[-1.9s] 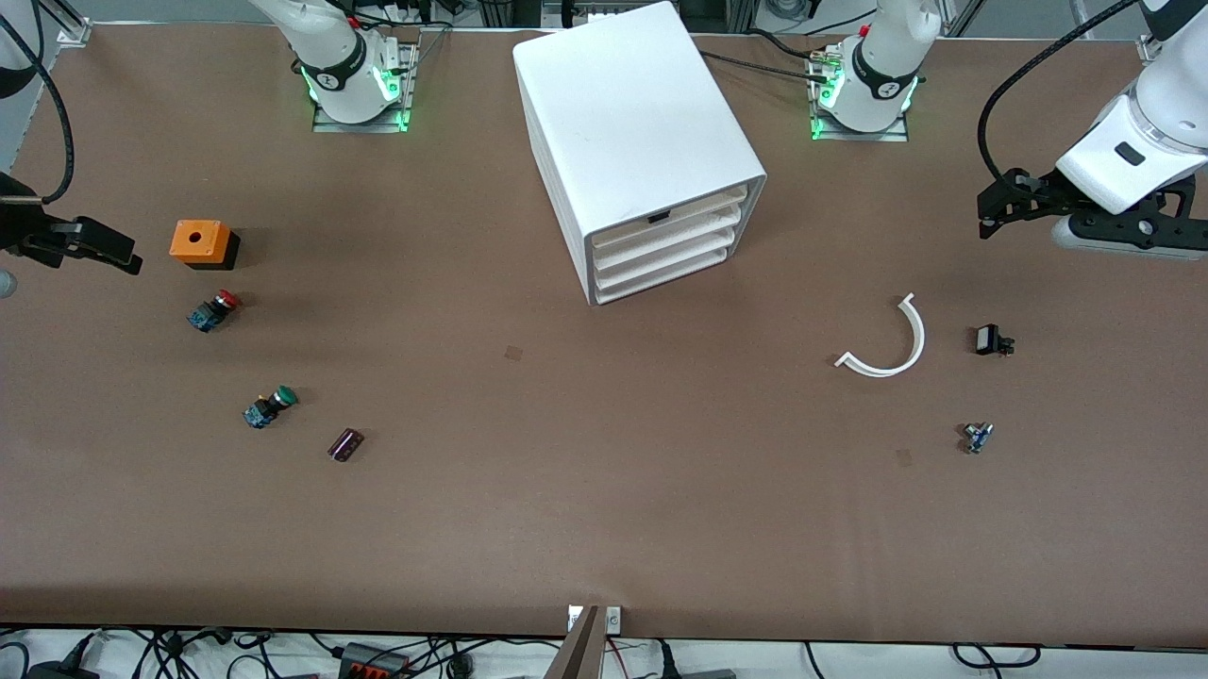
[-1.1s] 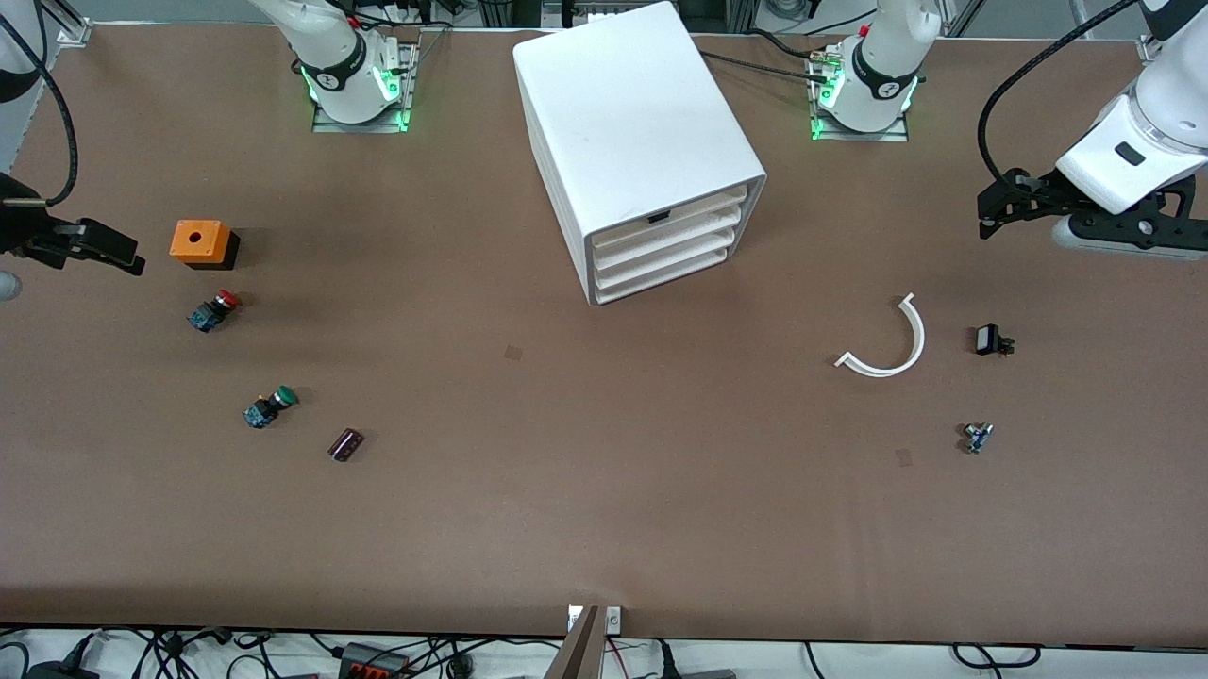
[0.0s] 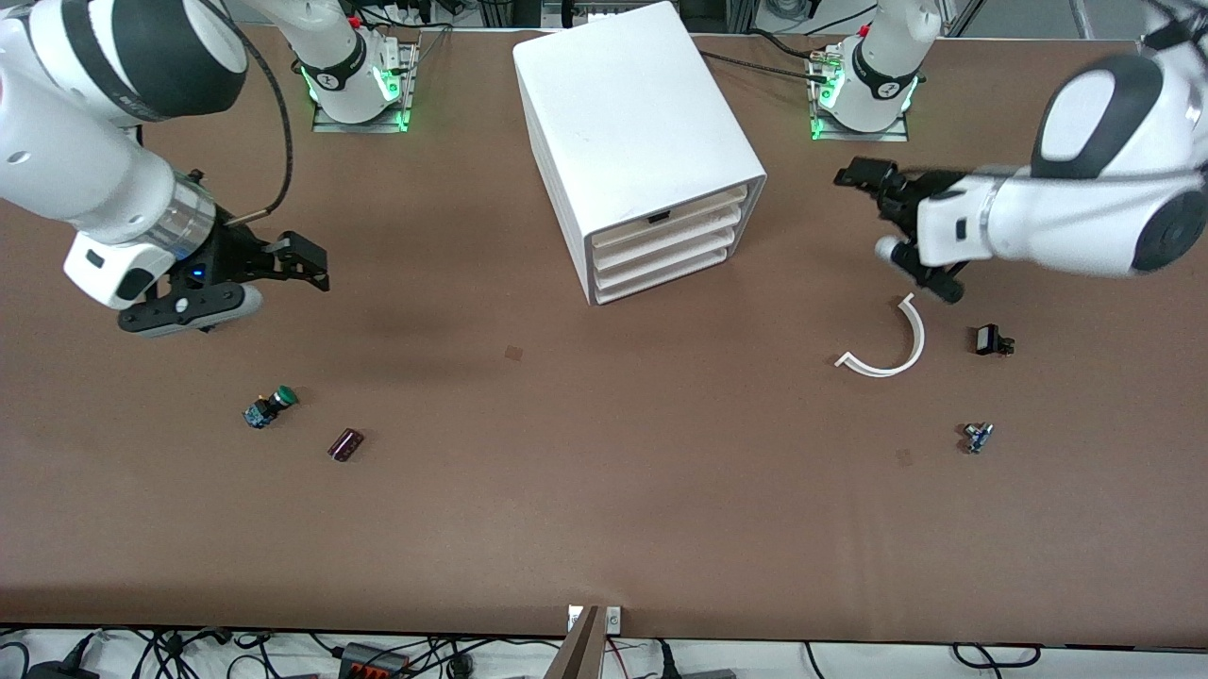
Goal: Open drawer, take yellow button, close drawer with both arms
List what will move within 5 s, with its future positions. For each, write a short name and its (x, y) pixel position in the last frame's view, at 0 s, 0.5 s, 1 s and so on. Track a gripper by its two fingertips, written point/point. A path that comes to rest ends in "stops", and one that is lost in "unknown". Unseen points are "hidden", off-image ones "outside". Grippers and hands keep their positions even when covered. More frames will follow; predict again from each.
white top drawer: (647, 149) (647, 149) (647, 149) (647, 149) (653, 163) (666, 198) (679, 233) (685, 241) stops
robot's left gripper: (839, 178)/(881, 210) (768, 238)/(779, 269) (728, 227)/(728, 257) (700, 210)/(700, 226) (694, 201)/(694, 207) (698, 222)/(698, 226) (723, 274)/(723, 279) (746, 285)/(747, 306) (823, 281)/(839, 313) (912, 287)/(964, 323) (960, 356)/(1028, 385)
robot's right gripper: (255, 301)/(321, 286) (277, 304)/(342, 291) (281, 315)/(345, 302) (307, 323)/(370, 308) (323, 328)/(386, 311) (372, 335)/(436, 317) (435, 320)/(500, 303) (517, 318)/(582, 297) (602, 300)/(665, 275) (650, 294)/(707, 269) (666, 288)/(713, 268)

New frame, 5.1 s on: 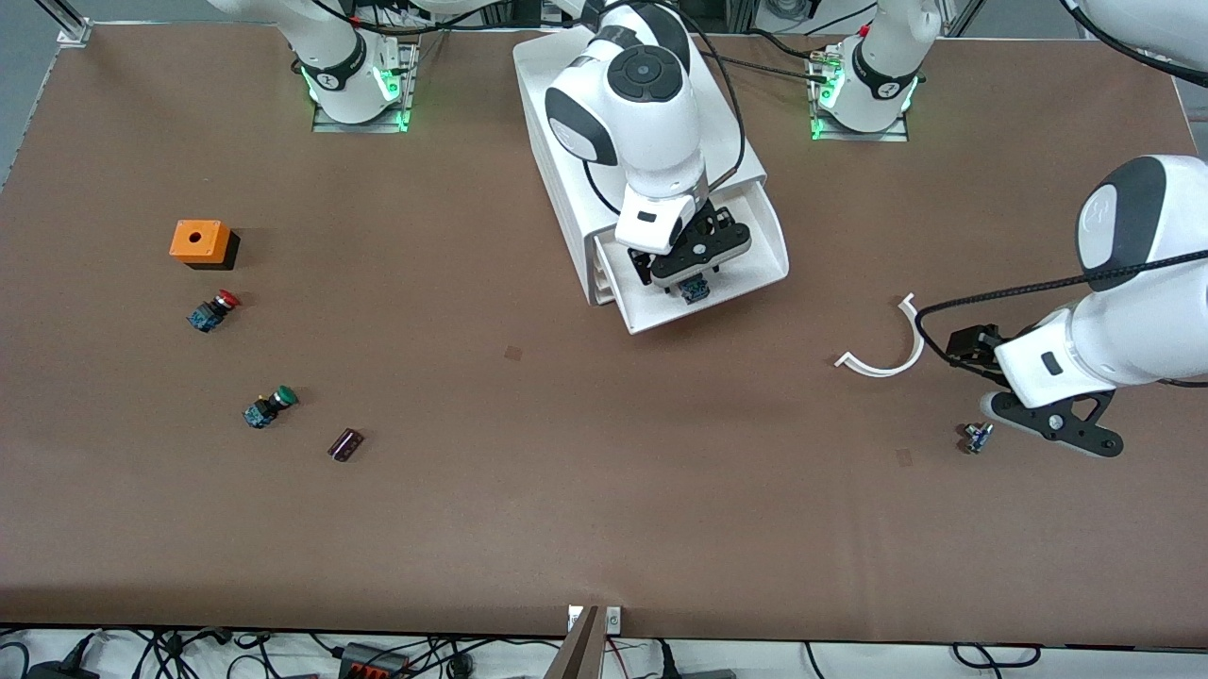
white top drawer: (685, 241) (685, 241) (685, 241) (685, 241) (685, 241) (685, 241) (683, 238) (674, 219) (656, 171) (647, 149) (647, 149)
yellow push button: (687, 275) (687, 275) (687, 275) (689, 275) (564, 324) (469, 336) (391, 348) (367, 358) (386, 350) stops
robot's left gripper: (955, 360)/(1024, 386) (942, 357)/(1011, 373) (941, 356)/(1009, 372) (940, 356)/(1007, 371) (903, 360)/(966, 364) (773, 372)/(828, 359) (717, 346)/(771, 332) (677, 300)/(730, 285) (658, 260)/(712, 246) (653, 242)/(706, 229) (663, 256)/(717, 242)
robot's right gripper: (666, 290)/(712, 270) (672, 300)/(712, 283) (683, 299)/(707, 289) (684, 300)/(709, 289) (552, 343)/(583, 338) (420, 371)/(450, 371) (365, 375)/(392, 374) (360, 376)/(384, 371) (376, 360)/(397, 355) (381, 364)/(404, 359) (319, 375)/(375, 366)

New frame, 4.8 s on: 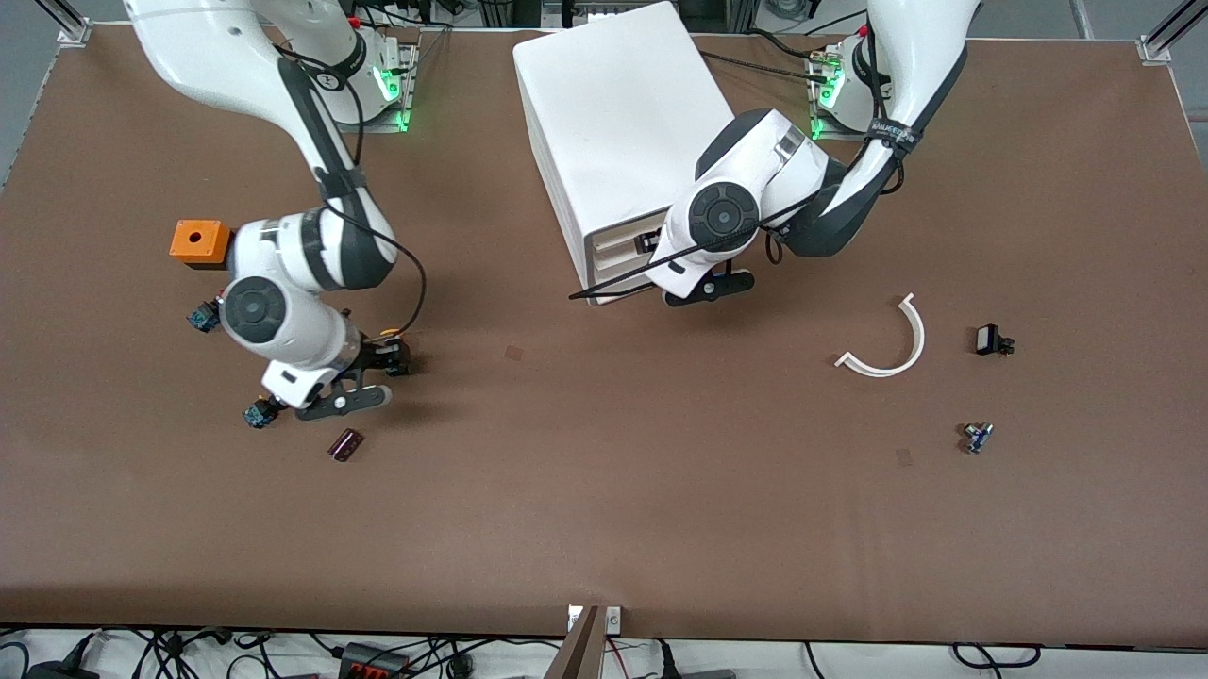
robot's left gripper: (654, 242)/(707, 229) (717, 302)/(775, 287) (891, 327)/(962, 327) (1009, 271)/(1090, 279) (1005, 255)/(1084, 264) (1003, 246)/(1083, 255) (1003, 242)/(1083, 252) (1002, 242)/(1082, 252) (986, 239)/(1065, 251) stops
robot's right gripper: (355, 375)/(396, 366) (280, 374)/(342, 369) (201, 367)/(269, 366) (116, 352)/(188, 358) (30, 314)/(99, 323) (53, 296)/(125, 302) (53, 273)/(126, 280) (60, 275)/(133, 281) (69, 276)/(141, 281) (81, 278)/(151, 282) (86, 278)/(155, 283)

